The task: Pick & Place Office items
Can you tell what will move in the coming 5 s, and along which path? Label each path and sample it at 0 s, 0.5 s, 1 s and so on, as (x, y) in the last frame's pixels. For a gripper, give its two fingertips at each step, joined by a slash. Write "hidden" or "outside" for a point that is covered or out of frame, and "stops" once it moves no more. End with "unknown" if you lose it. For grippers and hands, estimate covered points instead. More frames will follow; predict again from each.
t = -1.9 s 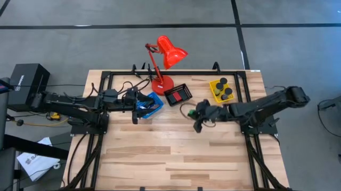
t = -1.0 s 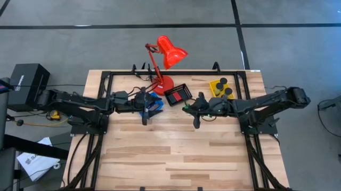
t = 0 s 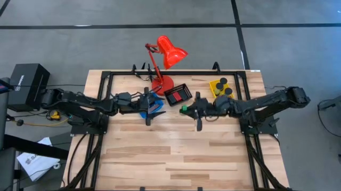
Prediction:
green stamp: (184, 109) (184, 106) (185, 107) (185, 110) (186, 112) (187, 115) (184, 112) (180, 114) (180, 111) (179, 107) (173, 105)
robot's left gripper: (165, 100)/(166, 112) (179, 98)/(181, 109) (183, 98)/(184, 108) (183, 102)/(183, 110) (183, 102)/(183, 109) (182, 101)/(183, 109) (183, 105)/(183, 112) (183, 103)/(183, 111) (183, 107)/(183, 107) (181, 102)/(181, 103) (175, 99)/(176, 99)
robot's right gripper: (180, 112)/(180, 112) (180, 107)/(180, 107) (180, 108)/(180, 108) (181, 113)/(181, 112) (181, 115)/(181, 115) (184, 116)/(184, 116) (179, 113)/(179, 113) (177, 117)/(177, 117) (176, 112)/(176, 112) (175, 111)/(175, 109) (179, 108)/(179, 105)

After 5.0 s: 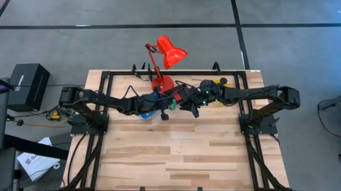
green stamp: (173, 105) (154, 100) (154, 99) (155, 103) stops
robot's left gripper: (175, 99)/(176, 99) (154, 94)/(154, 94) (155, 95)/(155, 95) (156, 99)/(156, 100) (152, 96)/(155, 100) (154, 96)/(156, 98) (156, 97)/(156, 98) (145, 93)/(145, 93) (131, 99)/(131, 99) stops
robot's right gripper: (179, 108)/(179, 105) (184, 113)/(185, 110) (184, 112)/(185, 110) (185, 113)/(185, 110) (185, 113)/(186, 110) (185, 113)/(185, 110) (185, 112)/(186, 109) (198, 98)/(198, 95) (208, 95)/(209, 91) (215, 97)/(216, 94) (218, 92)/(220, 89)

